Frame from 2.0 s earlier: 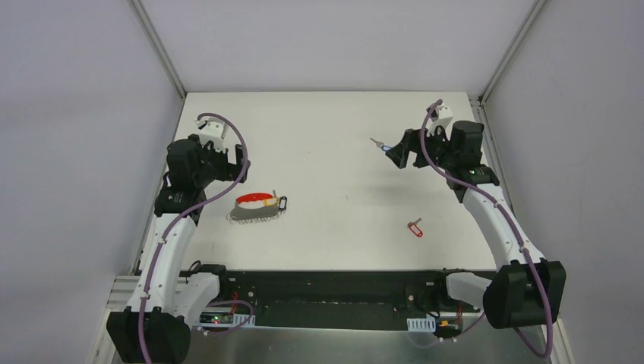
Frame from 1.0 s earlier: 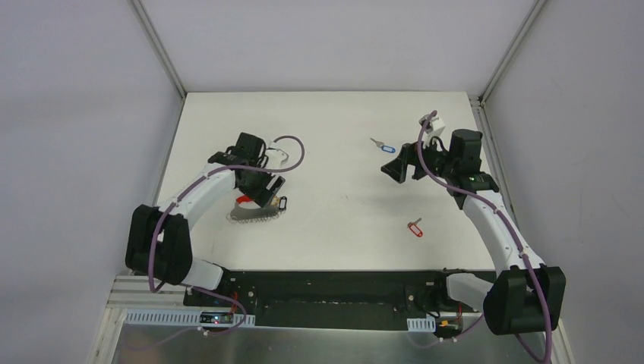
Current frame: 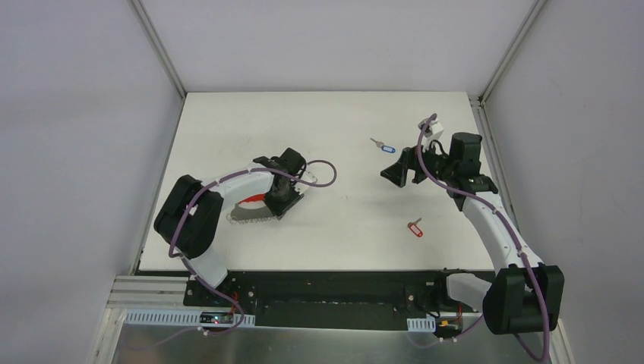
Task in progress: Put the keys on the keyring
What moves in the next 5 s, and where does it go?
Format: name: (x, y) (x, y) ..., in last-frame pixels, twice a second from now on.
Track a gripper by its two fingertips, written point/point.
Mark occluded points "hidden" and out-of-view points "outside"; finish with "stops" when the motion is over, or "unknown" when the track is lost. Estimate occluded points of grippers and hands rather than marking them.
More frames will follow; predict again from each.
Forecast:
metal keyring holder with red handle: (256, 207) (275, 206) (291, 205) (290, 206) (289, 206) (289, 206) (289, 206) (290, 206) (294, 205) (299, 207) (301, 209)
robot's left gripper: (277, 214)/(280, 217) (293, 207)/(293, 207) (317, 207)/(317, 207) (312, 210)/(316, 213) (313, 207)/(317, 211) (316, 207)/(319, 212) (315, 208)/(317, 212) (315, 209)/(315, 209) (316, 202)/(316, 202) (327, 201)/(327, 201) (325, 204)/(330, 211)

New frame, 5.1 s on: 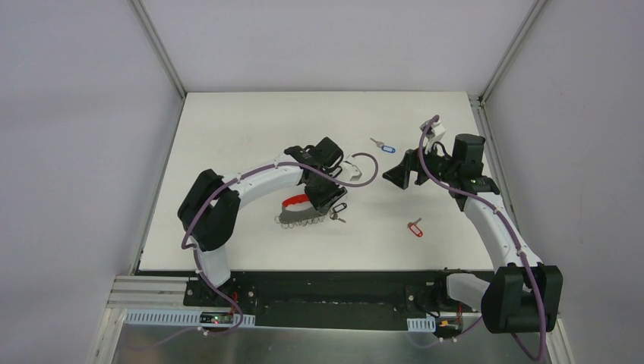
metal keyring holder with red handle: (302, 209) (302, 209) (302, 209) (302, 209) (302, 209) (302, 209) (316, 206) (332, 206) (338, 210) (345, 211) (348, 209)
robot's left gripper: (322, 206)/(327, 213) (323, 210)/(326, 215) (323, 211)/(326, 216) (323, 217)/(325, 221) (323, 218)/(323, 219) (322, 215)/(322, 215) (326, 205)/(326, 205) (336, 195)/(336, 195) (339, 199)/(339, 199) (345, 195)/(345, 195) (348, 195)/(348, 195)
robot's right gripper: (384, 174)/(400, 164) (384, 174)/(400, 164) (384, 174)/(401, 164) (384, 174)/(401, 164) (385, 174)/(402, 164) (384, 175)/(401, 165) (384, 175)/(400, 165) (366, 174)/(372, 162) (353, 180)/(353, 174) (350, 197)/(350, 192) (348, 197)/(349, 194)

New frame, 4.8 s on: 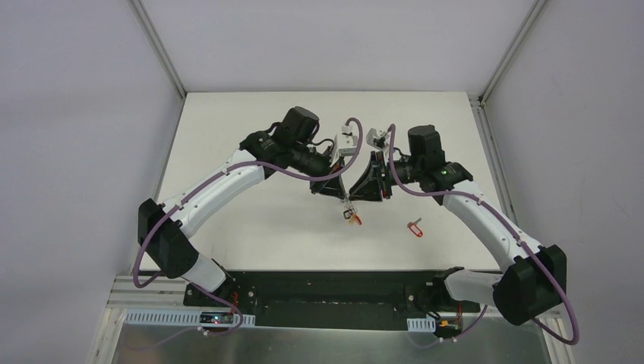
robot's right gripper: (349, 197)/(349, 193) (348, 197)/(348, 196) (349, 193)/(349, 193) (348, 198)/(348, 198) (350, 198)/(350, 198) (350, 198)/(350, 198) (355, 195)/(355, 194) (358, 197)/(358, 194) (360, 193)/(361, 189) (357, 196)/(357, 191) (349, 204)/(349, 202)

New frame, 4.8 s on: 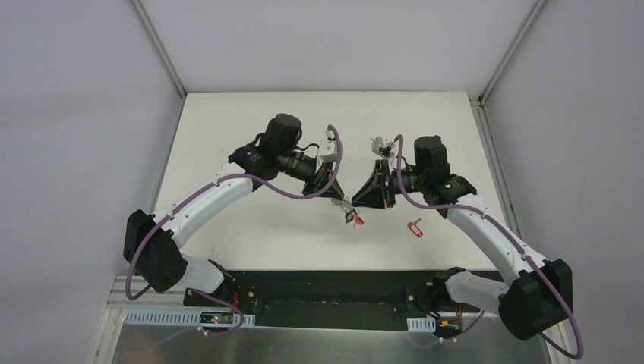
robot's left gripper: (345, 196)/(345, 196) (354, 188)/(354, 188) (357, 189)/(357, 189) (357, 193)/(357, 193) (357, 194)/(357, 194) (358, 192)/(358, 192) (361, 189)/(361, 189) (359, 186)/(359, 187) (353, 188)/(353, 192) (356, 194)/(356, 196) (357, 193)/(357, 193)
robot's right gripper: (351, 203)/(351, 201) (347, 204)/(347, 202) (356, 199)/(356, 197) (363, 193)/(364, 189) (362, 194)/(362, 190) (362, 197)/(362, 191) (360, 194)/(360, 194) (362, 192)/(362, 192) (357, 197)/(357, 197) stops

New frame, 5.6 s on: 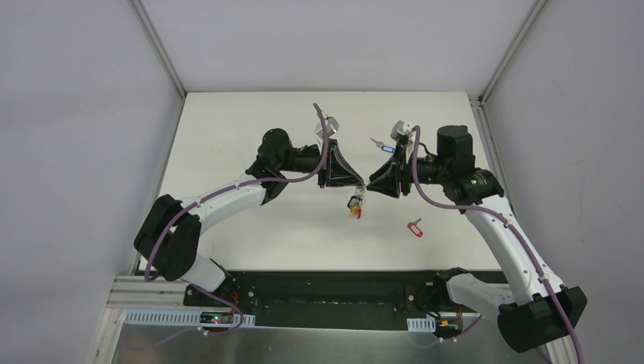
robot's right gripper: (367, 186)/(369, 179) (368, 186)/(368, 182) (365, 183)/(365, 181) (363, 187)/(363, 187) (360, 193)/(360, 193) (360, 193)/(360, 193) (361, 191)/(362, 187) (369, 185)/(371, 178) (368, 184)/(369, 182) (367, 183)/(367, 183) (364, 186)/(364, 186)

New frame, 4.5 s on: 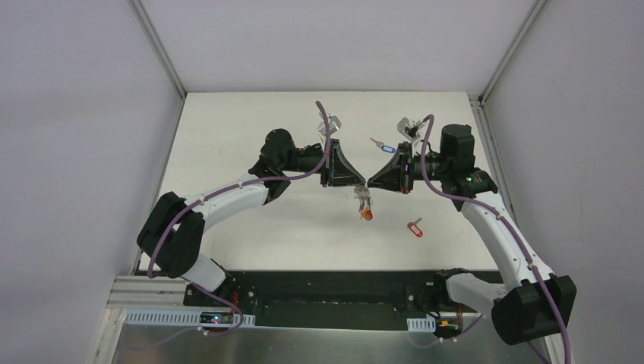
metal keyring holder with red handle: (364, 202) (358, 204) (358, 206) (357, 207) (360, 211) (345, 206) (330, 201) (325, 197) stops
robot's left gripper: (365, 180)/(365, 180) (363, 182)/(363, 184) (362, 187)/(362, 187) (362, 187)/(362, 188) (360, 193)/(360, 193) (339, 185)/(339, 185) (329, 182)/(329, 182) (324, 178)/(324, 178) (321, 175)/(321, 175) (321, 179)/(321, 179) (324, 182)/(324, 182)
robot's right gripper: (367, 183)/(367, 183) (363, 186)/(363, 186) (363, 189)/(363, 189) (362, 190)/(362, 190) (363, 190)/(364, 187) (372, 184)/(377, 174) (375, 184)/(381, 175) (375, 179)/(383, 171) (378, 163)/(391, 157) (384, 148)/(395, 145) (399, 197)/(408, 189)

